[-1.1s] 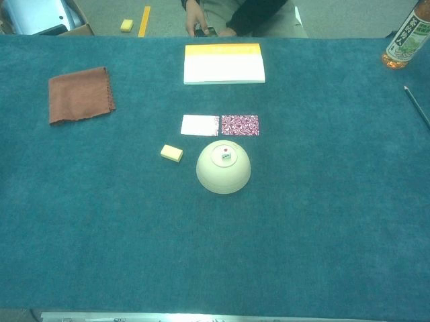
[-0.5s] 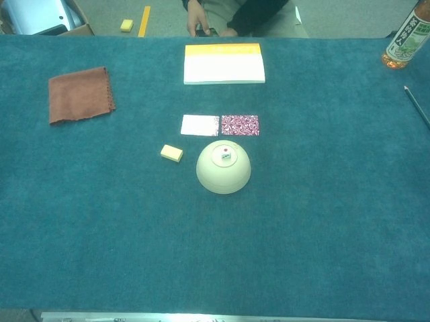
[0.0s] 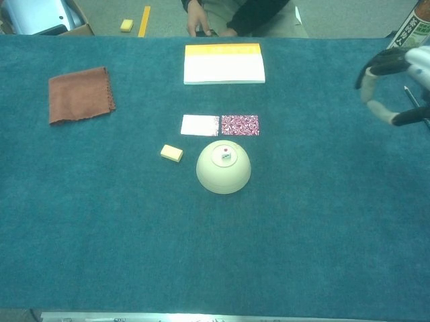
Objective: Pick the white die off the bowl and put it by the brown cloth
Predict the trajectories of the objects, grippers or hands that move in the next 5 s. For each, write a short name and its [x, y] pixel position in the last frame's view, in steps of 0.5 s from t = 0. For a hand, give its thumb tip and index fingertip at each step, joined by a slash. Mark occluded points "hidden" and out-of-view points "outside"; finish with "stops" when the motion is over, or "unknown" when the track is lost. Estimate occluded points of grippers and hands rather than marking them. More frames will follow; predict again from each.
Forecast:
white die: [226, 154] [226, 154] [226, 154] [226, 154] [226, 154] [226, 153] [225, 152] [226, 144] [231, 111] [193, 115] [136, 91]
robot hand: [370, 103]/[365, 100] [321, 127]/[314, 96] [284, 132]/[276, 110] [251, 142]/[242, 127] [238, 151]/[228, 138] [232, 156]/[223, 144] [229, 158]/[222, 147] [228, 150]/[223, 139] [235, 117]/[230, 105] [241, 91]/[229, 64] [273, 87]/[262, 60]

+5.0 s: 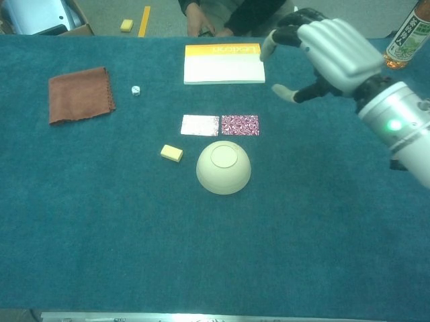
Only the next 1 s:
robot hand: [273, 87]/[262, 60] [373, 91]/[367, 59] outside

